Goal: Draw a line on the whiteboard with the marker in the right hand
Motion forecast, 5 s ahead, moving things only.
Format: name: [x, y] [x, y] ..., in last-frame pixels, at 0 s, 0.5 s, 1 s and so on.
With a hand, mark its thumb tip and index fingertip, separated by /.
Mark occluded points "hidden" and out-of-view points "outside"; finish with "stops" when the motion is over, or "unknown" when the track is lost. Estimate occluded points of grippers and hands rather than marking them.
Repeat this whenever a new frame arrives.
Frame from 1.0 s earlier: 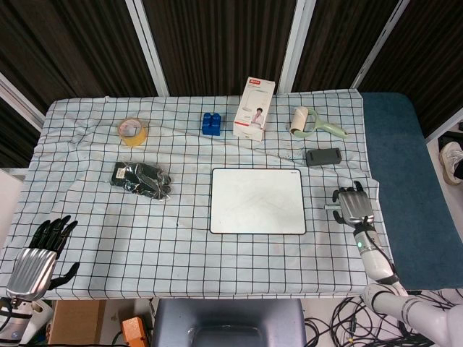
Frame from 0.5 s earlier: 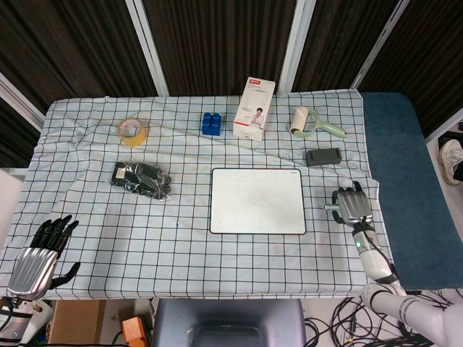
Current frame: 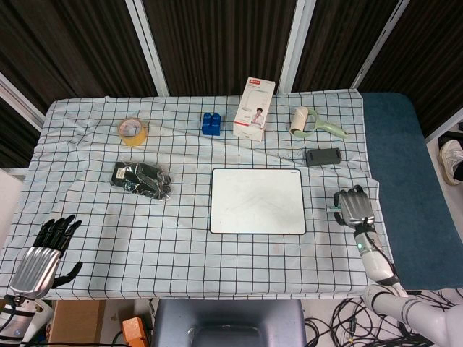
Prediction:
green and white marker: [344, 210] [344, 210] [333, 202] [302, 177] [266, 181] [260, 188] [264, 195] [279, 204] [279, 196] [271, 195] [268, 197]
right robot hand: [336, 213]/[336, 205] [336, 213]/[337, 205] [325, 201]/[327, 195] [298, 174]/[301, 168] [261, 177]/[265, 171] [255, 185]/[258, 179] [259, 192]/[262, 186] [273, 202]/[276, 196] [274, 194]/[276, 188] [265, 193]/[268, 187] [262, 195]/[265, 189]

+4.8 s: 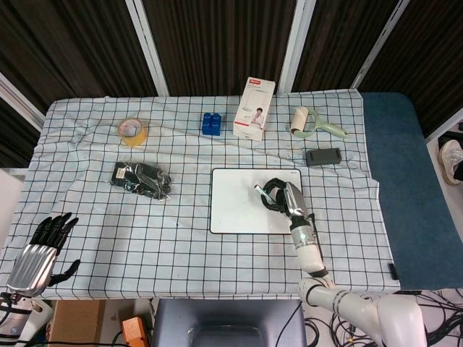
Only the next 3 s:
green and white marker: [268, 197] [268, 197] [268, 198] [275, 194] [286, 182] [313, 188] [340, 204]
right robot hand: [263, 195]/[265, 189] [262, 195]/[265, 189] [261, 196]/[264, 190] [268, 192]/[271, 187] [277, 180]/[280, 174] [305, 190]/[306, 181] [332, 208]/[333, 198]

